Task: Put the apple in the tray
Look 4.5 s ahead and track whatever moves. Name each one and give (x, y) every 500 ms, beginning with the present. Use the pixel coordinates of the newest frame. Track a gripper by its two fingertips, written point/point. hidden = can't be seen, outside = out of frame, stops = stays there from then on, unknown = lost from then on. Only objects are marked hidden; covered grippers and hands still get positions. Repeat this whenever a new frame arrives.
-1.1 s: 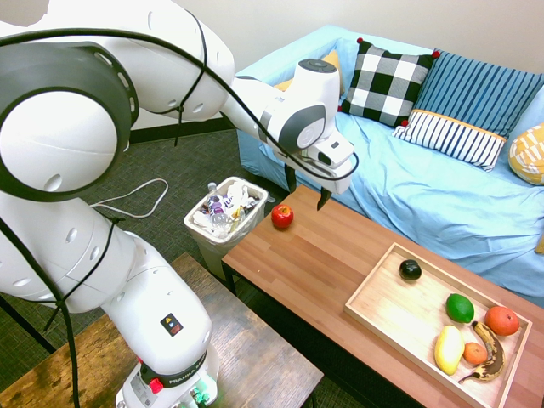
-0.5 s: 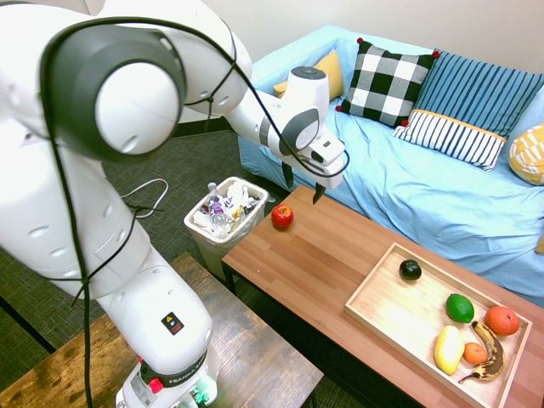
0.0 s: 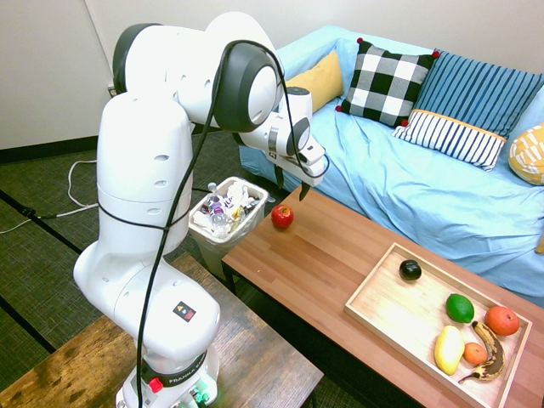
red apple: (282, 217) (282, 217) (282, 217) (283, 217) (289, 210) (335, 200) (375, 243) (416, 285) (412, 297) (412, 298)
gripper: (303, 194)/(284, 182) (296, 207)/(280, 195) (294, 218)/(279, 205) (292, 223)/(277, 210) (293, 219)/(279, 207) (357, 201)/(342, 186) (428, 268)/(413, 244) (425, 298)/(413, 275) (418, 309)/(407, 287) (417, 311)/(405, 286)

